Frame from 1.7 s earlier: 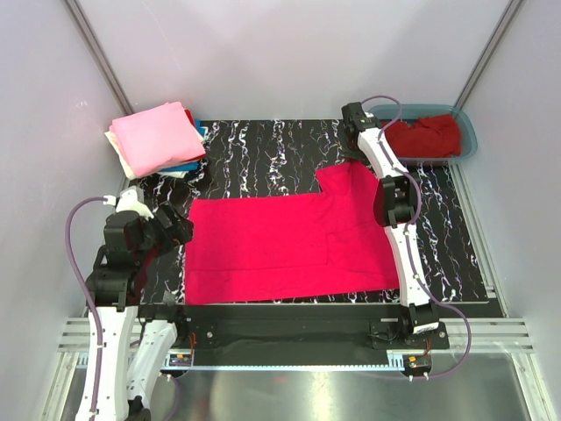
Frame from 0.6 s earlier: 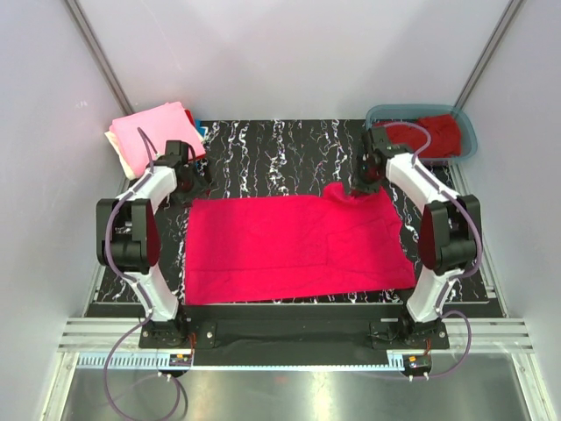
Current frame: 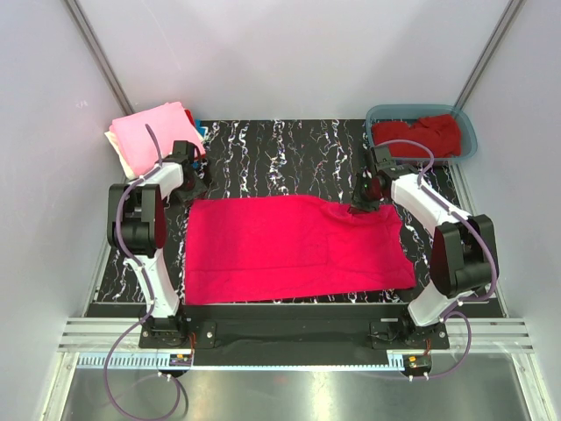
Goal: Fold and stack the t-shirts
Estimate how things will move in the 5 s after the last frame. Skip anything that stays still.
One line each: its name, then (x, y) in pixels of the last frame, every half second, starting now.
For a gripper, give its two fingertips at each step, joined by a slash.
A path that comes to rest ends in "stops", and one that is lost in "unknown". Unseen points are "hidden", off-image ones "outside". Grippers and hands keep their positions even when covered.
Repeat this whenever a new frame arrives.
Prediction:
bright red t-shirt: (295, 248) (295, 248) (295, 251) (295, 256) (296, 260) (297, 261) (297, 261) (294, 258) (276, 235) (275, 230) (286, 223)
robot's left gripper: (192, 202)/(201, 197) (197, 199)/(197, 199) (189, 198)/(189, 198) (184, 215)/(184, 215) (183, 228)/(183, 228) (183, 247)/(185, 245) (180, 248)/(193, 238) (218, 245)/(227, 242) (229, 256)/(238, 254) (254, 274)/(263, 271) (282, 275)/(291, 273)
robot's right gripper: (350, 212)/(350, 212) (352, 208)/(352, 208) (365, 203)/(365, 203) (387, 222)/(387, 222) (393, 233)/(393, 233) (388, 254)/(389, 255) (370, 248)/(391, 271) (355, 248)/(376, 268) (330, 184)/(351, 199) (293, 149)/(310, 164) (290, 135)/(303, 151)

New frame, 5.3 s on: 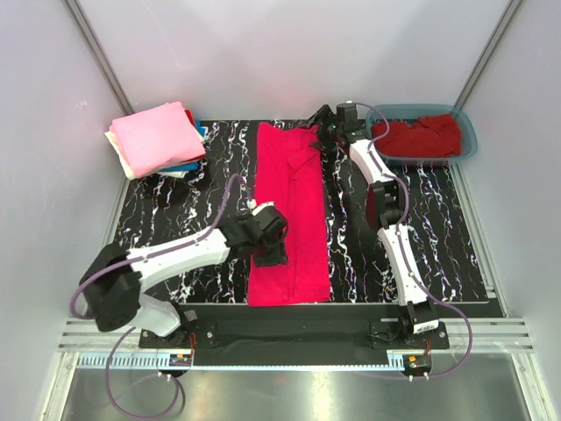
bright red t-shirt: (289, 217) (290, 214) (290, 214) (290, 214) (290, 214) (290, 214) (291, 217) (294, 222) (295, 219) (294, 205) (294, 193)
robot's left gripper: (276, 264)/(287, 262) (272, 252)/(285, 250) (236, 268)/(254, 264) (238, 285)/(253, 281) (238, 286)/(252, 281) (242, 288)/(254, 284) (246, 292)/(254, 289) (259, 296)/(259, 296) (270, 293)/(270, 293) (257, 244)/(257, 244) (264, 205)/(264, 205)
robot's right gripper: (300, 128)/(312, 145) (303, 116)/(314, 133) (320, 172)/(341, 186) (335, 282)/(355, 293) (325, 285)/(338, 293) (329, 290)/(329, 290) (329, 290)/(329, 290) (334, 289)/(334, 289) (342, 289)/(342, 289) (334, 226)/(334, 226) (334, 195)/(334, 195)

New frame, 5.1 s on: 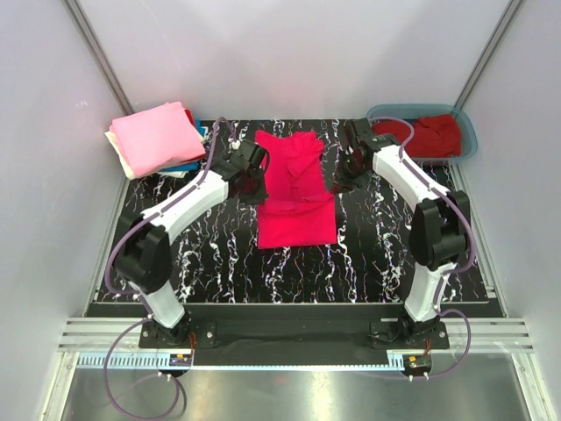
bright red t-shirt: (294, 190) (294, 190) (294, 189) (293, 189) (293, 189) (293, 189) (292, 189) (292, 189) (292, 216) (292, 234) (293, 224)
robot's left gripper: (264, 202)/(264, 202) (263, 200)/(263, 200) (262, 198)/(262, 198) (249, 171)/(259, 168) (233, 209)/(249, 204) (243, 245)/(258, 240) (255, 244)/(266, 240) (265, 242)/(265, 242) (267, 266)/(267, 266) (254, 287)/(254, 287) (253, 250)/(253, 250)
robot's right gripper: (334, 193)/(334, 193) (329, 191)/(329, 191) (327, 187)/(327, 187) (321, 159)/(339, 168) (331, 200)/(350, 211) (327, 230)/(335, 235) (328, 234)/(330, 235) (328, 235)/(328, 235) (336, 257)/(336, 257) (334, 276)/(334, 276) (334, 240)/(334, 240)

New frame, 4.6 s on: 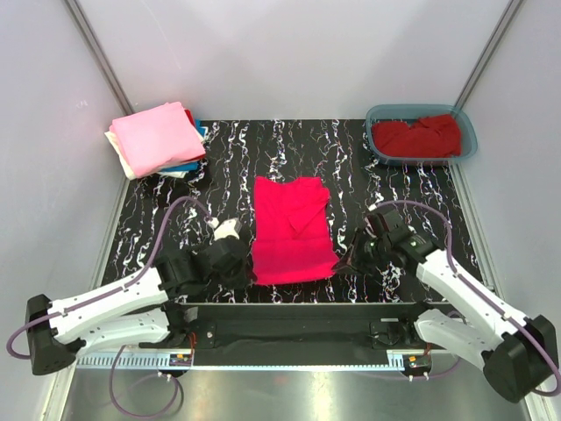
bright red t-shirt: (292, 232) (293, 221) (294, 215) (294, 193) (295, 189) (295, 189) (295, 189) (296, 189) (262, 177) (238, 153) (213, 131)
robot's left gripper: (255, 278)/(255, 278) (252, 241)/(252, 241) (251, 220)/(251, 220) (248, 172)/(259, 169) (234, 188)/(253, 181) (241, 200)/(262, 188) (252, 192)/(264, 183) (264, 184)/(264, 184) (244, 150)/(244, 150) (226, 123)/(226, 123) (200, 101)/(200, 101)
robot's right gripper: (335, 270)/(335, 270) (334, 231)/(334, 231) (334, 207)/(334, 207) (305, 142)/(326, 153) (317, 169)/(339, 181) (306, 272)/(329, 277) (297, 257)/(319, 262) stops

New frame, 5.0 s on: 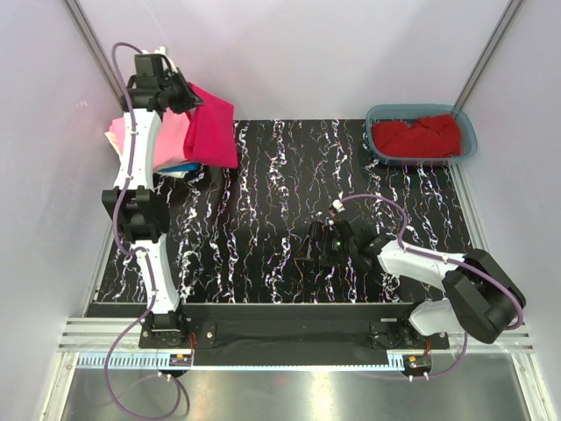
bright red t-shirt: (210, 129) (192, 118) (177, 111) (169, 114) (164, 124) (160, 129) stops
robot's left gripper: (200, 101)/(200, 101) (171, 81)/(171, 81) (155, 79)/(155, 79) (140, 81)/(140, 81) (126, 108)/(126, 107) (118, 116)/(118, 116) (107, 132)/(118, 122) (104, 161)/(123, 141) (96, 182)/(110, 157) (126, 193)/(139, 166) (213, 190)/(243, 191)

